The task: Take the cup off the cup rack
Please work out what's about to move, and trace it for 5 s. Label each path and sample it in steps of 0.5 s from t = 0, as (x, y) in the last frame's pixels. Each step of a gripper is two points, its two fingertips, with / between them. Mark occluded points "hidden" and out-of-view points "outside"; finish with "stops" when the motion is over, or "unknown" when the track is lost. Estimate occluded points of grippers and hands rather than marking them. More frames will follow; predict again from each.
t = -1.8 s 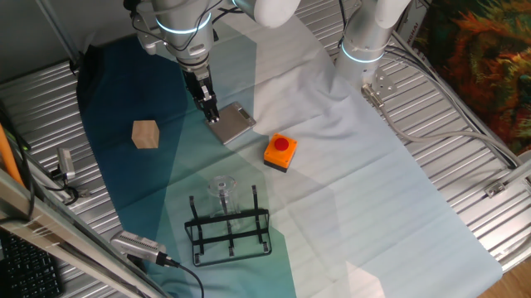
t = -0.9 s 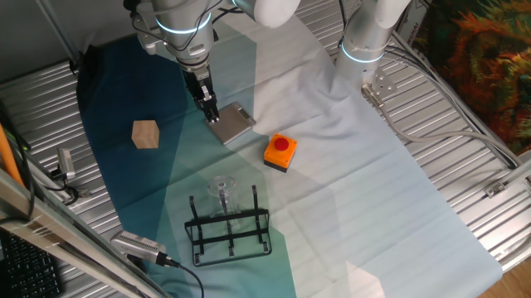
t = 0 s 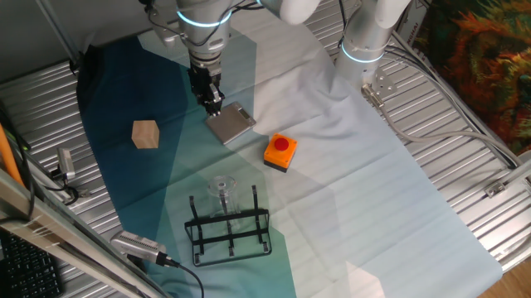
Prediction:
gripper: (211, 117)/(200, 103) (205, 114)/(203, 110) (204, 111)/(204, 111) (203, 112)/(203, 112) (198, 118)/(198, 118) (198, 138)/(198, 138) (199, 137)/(199, 137) (197, 144)/(197, 144) (195, 157)/(195, 157) (199, 163)/(199, 163) (204, 169)/(204, 169)

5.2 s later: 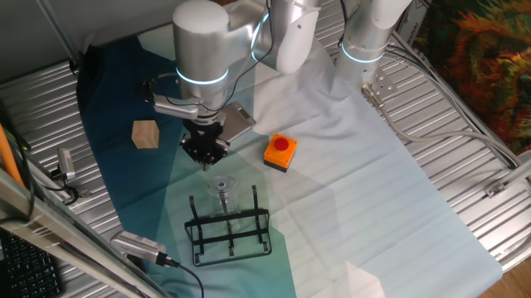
gripper: (205, 169)/(205, 169) (206, 170)/(206, 170) (206, 170)/(206, 170) (207, 170)/(207, 170) (207, 170)/(207, 170) (207, 170)/(207, 170) (207, 170)/(207, 170) (207, 170)/(207, 170) (208, 170)/(208, 170) (211, 175)/(211, 175) (212, 177)/(212, 177)

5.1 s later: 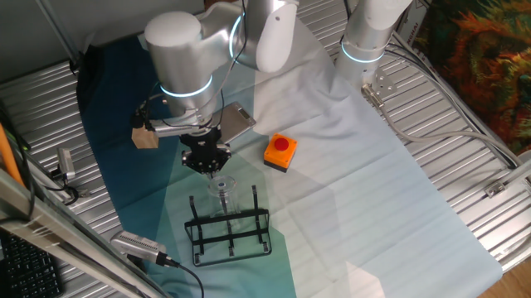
gripper: (213, 178)/(213, 178) (213, 178)/(213, 178) (215, 180)/(214, 180) (220, 175)/(213, 176) (224, 174)/(217, 175) (226, 177)/(219, 178) (226, 177)/(218, 178) stops

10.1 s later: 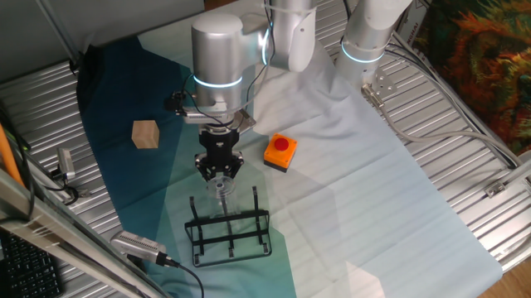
clear plastic goblet: (223, 204) (222, 202) (221, 199) (219, 194) (219, 186) (219, 178) (219, 171) (219, 158) (220, 146) (217, 143) (214, 142)
gripper: (223, 189)/(217, 189) (221, 187)/(215, 187) (220, 182)/(214, 183) (218, 176)/(212, 177) (217, 168)/(211, 169) (218, 158)/(212, 159) (218, 149)/(212, 149) (217, 135)/(210, 136) (219, 122)/(213, 123) (215, 121)/(209, 121) (215, 120)/(209, 120)

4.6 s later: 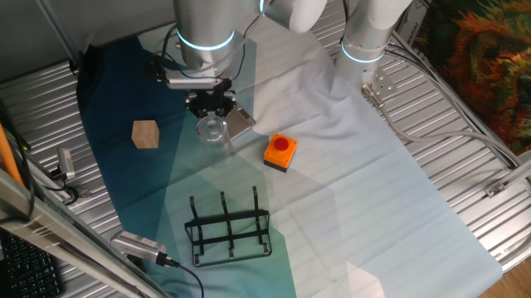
clear plastic goblet: (216, 143) (214, 142) (213, 138) (211, 137) (211, 139) (211, 139) (206, 141) (202, 144) (199, 144) stops
gripper: (214, 121)/(209, 121) (215, 120)/(209, 120) (212, 114)/(206, 114) (211, 115)/(205, 115) (211, 115)/(205, 115) (210, 114)/(205, 114) (205, 117)/(200, 117) (199, 120)/(194, 120) stops

